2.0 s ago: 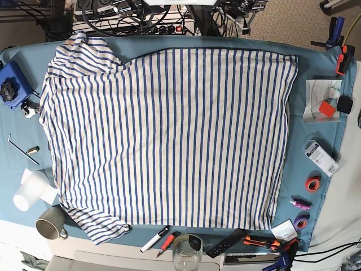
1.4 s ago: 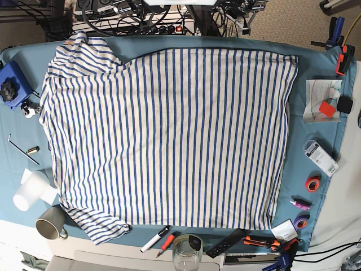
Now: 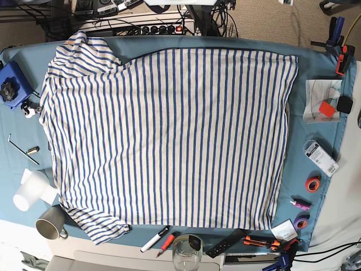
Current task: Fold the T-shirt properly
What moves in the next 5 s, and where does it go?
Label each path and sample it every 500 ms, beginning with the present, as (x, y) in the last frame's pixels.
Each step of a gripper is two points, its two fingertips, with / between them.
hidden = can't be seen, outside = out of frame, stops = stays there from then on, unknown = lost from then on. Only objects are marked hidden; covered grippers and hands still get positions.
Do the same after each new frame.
robot's left gripper: outside (271, 0)/(270, 0) (268, 22)/(267, 22) (275, 34)/(262, 28) (275, 42)/(262, 36) (276, 49)/(262, 43) (276, 51)/(263, 45) (287, 76)/(270, 70) (293, 73)/(278, 71) (291, 71)/(290, 71) (293, 68)/(291, 67)
robot's right gripper: outside (100, 9)/(100, 9) (107, 45)/(107, 46) (112, 53)/(97, 60) (65, 60)/(51, 61) (68, 45)/(56, 44) (81, 42)/(69, 41) (81, 41)/(69, 41) (81, 40)/(70, 40) (75, 41)/(74, 41) (55, 43)/(54, 43)

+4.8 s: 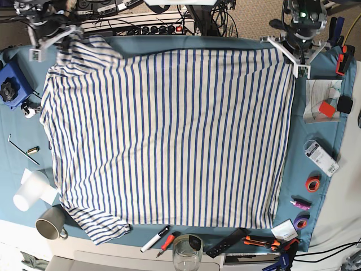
blue and white striped T-shirt: (165, 137) (166, 133) (167, 122) (167, 121) (169, 134) (169, 143) (169, 145) (168, 148) stops
robot's left gripper: (291, 64)/(290, 64) (292, 61)/(291, 61) (301, 49)/(299, 49) (302, 53)/(300, 52) (300, 83)/(298, 82) (302, 115)/(300, 115) (298, 132)/(296, 132) (297, 151)/(296, 151) (291, 153)/(290, 153) (297, 152)/(283, 151) (300, 149)/(284, 148)
robot's right gripper: (68, 43)/(66, 43) (58, 39)/(57, 39) (33, 37)/(32, 37) (26, 46)/(25, 45) (34, 76)/(32, 76) (37, 103)/(36, 103) (43, 117)/(42, 117) (45, 137)/(44, 136) (53, 148)/(52, 148) (53, 149)/(44, 147) (45, 156)/(36, 153)

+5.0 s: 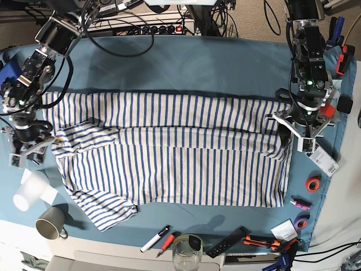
blue and white striped T-shirt: (166, 150) (166, 150) (166, 150) (166, 150) (167, 150) (168, 150) (169, 149) (174, 136) (179, 122) (180, 116) (180, 116)
small red block: (327, 109) (327, 109) (327, 109) (327, 109) (327, 109) (327, 109) (328, 109) (330, 107) (332, 104) stops
creased white paper sheet: (323, 101) (323, 101) (323, 101) (323, 101) (323, 101) (323, 101) (324, 101) (327, 99) (330, 96) stops
robot's left gripper: (300, 149)/(284, 148) (300, 132)/(284, 131) (299, 124)/(284, 123) (298, 124)/(283, 123) (298, 124)/(283, 123) (288, 123)/(286, 123) (290, 114)/(288, 113) (301, 94)/(299, 94) (313, 81)/(311, 80) (313, 75)/(311, 74) (313, 75)/(311, 74)
robot's right gripper: (45, 156)/(36, 153) (44, 146)/(36, 144) (45, 123)/(37, 120) (54, 99)/(46, 97) (65, 101)/(58, 98) (57, 93)/(57, 93) (51, 99)/(51, 99) (56, 81)/(55, 81) (54, 59)/(53, 59) (55, 48)/(55, 48) (55, 48)/(55, 48)

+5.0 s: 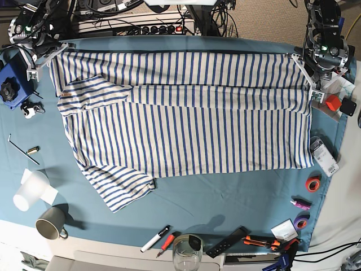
robot's left gripper: (313, 75)/(311, 74) (325, 76)/(312, 73) (337, 102)/(324, 100) (335, 74)/(322, 71) (337, 81)/(316, 76) (343, 81)/(321, 79) (320, 131)/(300, 128) (313, 154)/(296, 154) (313, 163)/(297, 162) stops
robot's right gripper: (55, 48)/(55, 48) (56, 48)/(53, 47) (50, 73)/(45, 72) (49, 76)/(44, 76) (49, 77)/(44, 76) (49, 78)/(44, 77) (46, 88)/(41, 87) (55, 107)/(51, 106) (66, 123)/(61, 122) (73, 153)/(64, 151) (88, 181)/(79, 180)

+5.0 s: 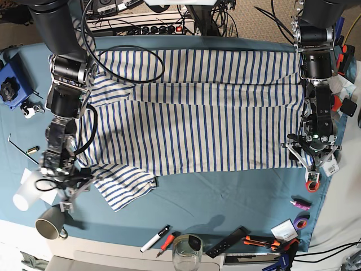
robot's left gripper: (313, 161)/(296, 161) (313, 161)/(296, 161) (313, 161)/(296, 161) (313, 161)/(296, 161) (313, 161)/(296, 161) (313, 161)/(296, 161) (313, 161)/(296, 161) (313, 161)/(296, 161) (310, 162)/(294, 161) (303, 161)/(302, 161) (303, 165)/(302, 165)
robot's right gripper: (88, 181)/(79, 180) (93, 164)/(90, 164) (81, 163)/(80, 163) (91, 157)/(90, 157) (117, 128)/(116, 128) (115, 128)/(106, 131) (95, 163)/(85, 164) (94, 164)/(84, 159) (102, 159)/(92, 153) (101, 157)/(100, 157) (94, 172)/(93, 172)

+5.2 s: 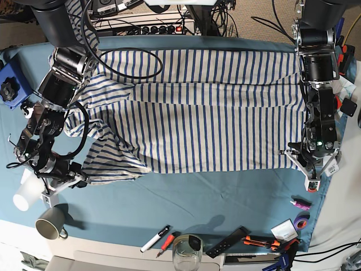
blue and white striped T-shirt: (185, 111) (185, 111) (188, 108) (187, 100) (187, 95) (185, 91) (182, 87) (180, 86) (178, 84) (178, 84) (184, 84)
robot's left gripper: (302, 166)/(301, 166) (305, 165)/(304, 165) (312, 165)/(311, 165) (310, 150)/(309, 150) (320, 137)/(320, 137) (311, 117)/(310, 117) (314, 99)/(313, 98) (309, 79)/(308, 79) (308, 74)/(307, 74) (308, 67)/(307, 66) (309, 65)/(308, 65)
robot's right gripper: (89, 177)/(88, 177) (92, 172)/(91, 172) (77, 158)/(76, 158) (51, 145)/(50, 144) (49, 125)/(48, 125) (39, 108)/(38, 108) (38, 100)/(38, 100) (37, 97)/(36, 97) (40, 92)/(40, 92) (53, 77)/(52, 77) (76, 81)/(75, 81)

